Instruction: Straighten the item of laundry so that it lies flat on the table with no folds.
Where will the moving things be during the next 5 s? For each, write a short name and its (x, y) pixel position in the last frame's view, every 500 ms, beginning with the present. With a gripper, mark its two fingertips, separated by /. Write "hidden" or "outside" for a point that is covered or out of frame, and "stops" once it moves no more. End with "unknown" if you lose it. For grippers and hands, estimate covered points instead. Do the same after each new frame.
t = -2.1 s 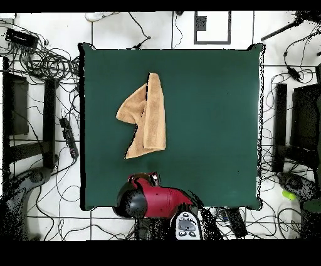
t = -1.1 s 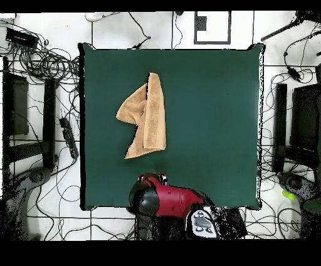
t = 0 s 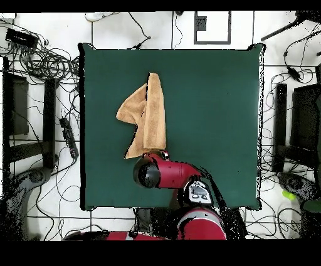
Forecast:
gripper: (156, 152)/(165, 151) (156, 149)/(166, 149) (156, 147)/(165, 146) (157, 139)/(167, 139) (163, 130)/(173, 130) (163, 127)/(173, 127) (160, 129)/(170, 128) (160, 129)/(169, 129) (165, 128)/(165, 128) (167, 128)/(167, 128) (175, 126)/(175, 126)

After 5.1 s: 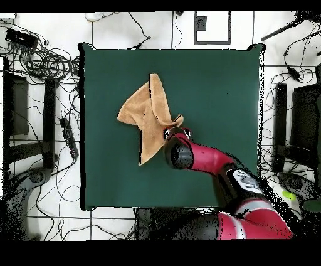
tan towel: (149, 118) (154, 120) (154, 120) (156, 121) (159, 123) (161, 125) (165, 128) (167, 130) (168, 130) (181, 136) (202, 142)
gripper: (178, 126)/(178, 126) (185, 127)/(185, 127) (185, 127)/(185, 127) (187, 127)/(187, 127) (192, 132)/(192, 132) (194, 134)/(194, 134) (198, 136)/(198, 136) (200, 136)/(200, 136) (201, 136)/(201, 136) (216, 137)/(216, 137) (240, 142)/(240, 142)

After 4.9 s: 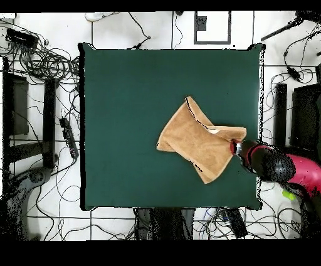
gripper: (236, 141)/(236, 141) (241, 143)/(241, 143) (236, 143)/(236, 143) (229, 144)/(235, 143) (228, 145)/(237, 143) (224, 145)/(234, 144) (224, 143)/(235, 142) (239, 144)/(251, 142) (237, 150)/(248, 149) (203, 151)/(213, 150) (193, 158)/(202, 156)

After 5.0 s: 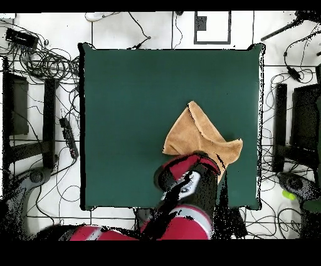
tan towel: (202, 145) (204, 146) (210, 148) (214, 149) (216, 150) (217, 151) (218, 151) (218, 151) (216, 150) (209, 148) (203, 148)
gripper: (193, 158)/(202, 156) (199, 160)/(206, 156) (210, 162)/(217, 159) (218, 162)/(227, 160) (224, 162)/(234, 163) (224, 161)/(233, 165) (224, 161)/(232, 166) (224, 160)/(231, 166) (219, 159)/(226, 165) (206, 161)/(214, 166) (197, 164)/(204, 169)

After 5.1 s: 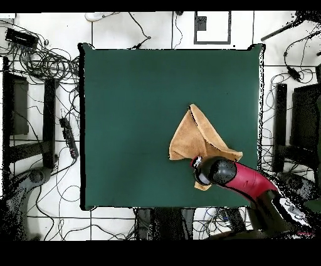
tan towel: (202, 148) (201, 148) (197, 148) (189, 150) (179, 153) (173, 156) (171, 157) stops
gripper: (197, 164)/(204, 169) (195, 163)/(201, 169) (191, 162)/(196, 168) (180, 162)/(184, 168) (158, 167)/(163, 173) (148, 169)/(153, 175) (144, 170)/(148, 177) (140, 171)/(144, 177) (134, 171)/(139, 177) (125, 175)/(131, 180) (138, 192)/(147, 196)

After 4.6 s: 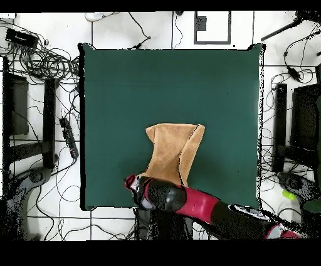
gripper: (129, 180)/(136, 185) (147, 195)/(156, 198) (182, 181)/(192, 182) (193, 169)/(202, 168) (196, 168)/(205, 169) (201, 162)/(210, 164) (204, 162)/(214, 164) (200, 161)/(209, 163) (186, 160)/(196, 163) (180, 160)/(189, 162) (179, 162)/(188, 165)

